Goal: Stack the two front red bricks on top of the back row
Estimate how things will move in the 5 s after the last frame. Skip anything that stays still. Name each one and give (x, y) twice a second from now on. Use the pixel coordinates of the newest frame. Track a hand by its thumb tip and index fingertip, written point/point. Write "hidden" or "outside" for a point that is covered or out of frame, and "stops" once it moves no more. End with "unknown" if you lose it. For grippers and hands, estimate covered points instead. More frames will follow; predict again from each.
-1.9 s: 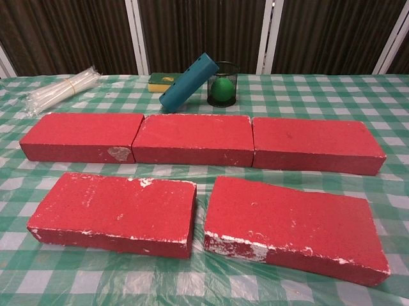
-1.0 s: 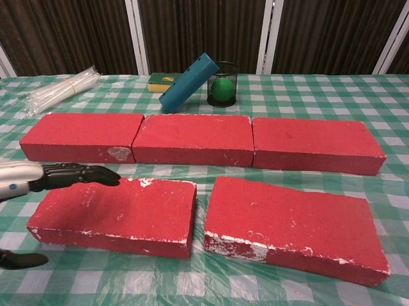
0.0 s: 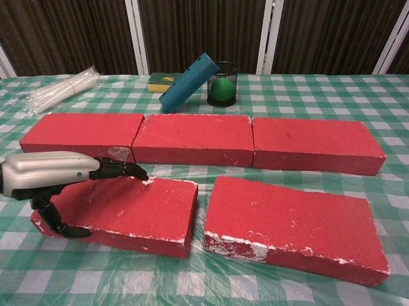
red brick with small white chips: (118, 212) (116, 208) (112, 198) (100, 167) (125, 119) (151, 116) (158, 118) (153, 119) (149, 119) stops
left robot hand: (90, 233)/(148, 179) (90, 229)/(145, 176) (88, 220)/(140, 166) (76, 192)/(126, 135) (107, 139)/(142, 89) (137, 133)/(168, 89) (144, 133)/(176, 93) (140, 133)/(172, 96) (136, 133)/(168, 95) (134, 132)/(166, 95) (131, 132)/(164, 96)

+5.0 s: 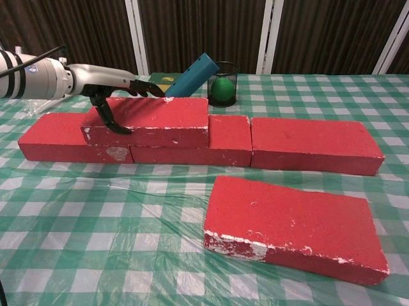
red brick with large white patch: (294, 229) (294, 229) (294, 229) (294, 229) (293, 227) (293, 218) (297, 166) (299, 89) (298, 85) (292, 111) (287, 118)
left robot hand: (131, 132)/(164, 96) (125, 121)/(161, 77) (53, 140)/(71, 100) outside outside outside outside (0, 150)/(4, 112) stops
right robot hand: outside outside outside (359, 264)/(322, 164) (319, 266)/(292, 179) (314, 254)/(289, 176) (323, 202)/(291, 124) (323, 116)/(295, 51) (318, 104)/(294, 55) (311, 128)/(286, 82) (306, 135)/(280, 90)

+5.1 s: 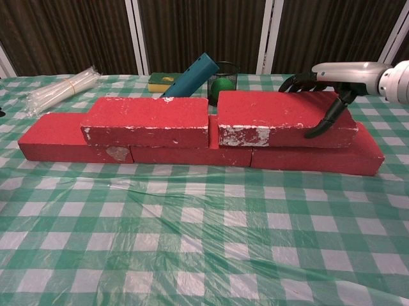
red brick with large white patch: (286, 119) (281, 120) (277, 121) (277, 123) (274, 124) (273, 125) (273, 126) (273, 126) (271, 126) stops
right robot hand: (305, 136)/(279, 91) (300, 136)/(276, 93) (295, 137)/(274, 95) (294, 140)/(273, 96) (292, 140)/(270, 92) (294, 140)/(272, 91) (355, 119)/(329, 64) (367, 114)/(346, 86) (347, 118)/(332, 106) (344, 117)/(328, 106) outside

